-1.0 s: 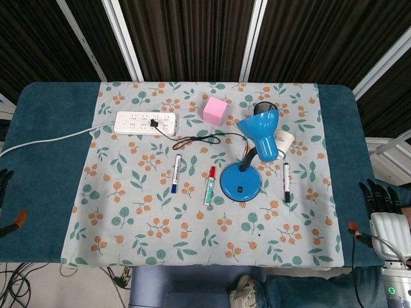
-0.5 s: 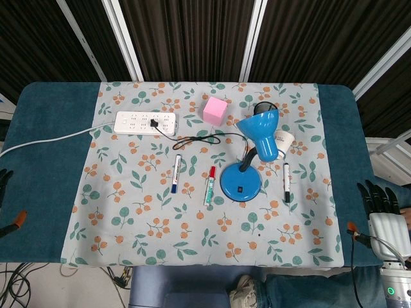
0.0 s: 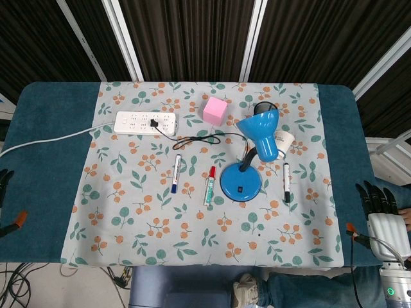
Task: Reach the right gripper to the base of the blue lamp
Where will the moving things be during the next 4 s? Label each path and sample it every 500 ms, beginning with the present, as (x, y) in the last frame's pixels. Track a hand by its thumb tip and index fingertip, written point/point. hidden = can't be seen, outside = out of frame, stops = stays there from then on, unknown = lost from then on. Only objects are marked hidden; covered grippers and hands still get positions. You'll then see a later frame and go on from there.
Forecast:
right robot hand: (348, 223)/(356, 184) (320, 225)/(319, 186) (278, 221)/(268, 189) (257, 217)/(245, 187) (251, 218)/(239, 188) (252, 216)/(240, 189) (252, 216)/(240, 189) (256, 212)/(244, 184) (259, 207)/(250, 177)

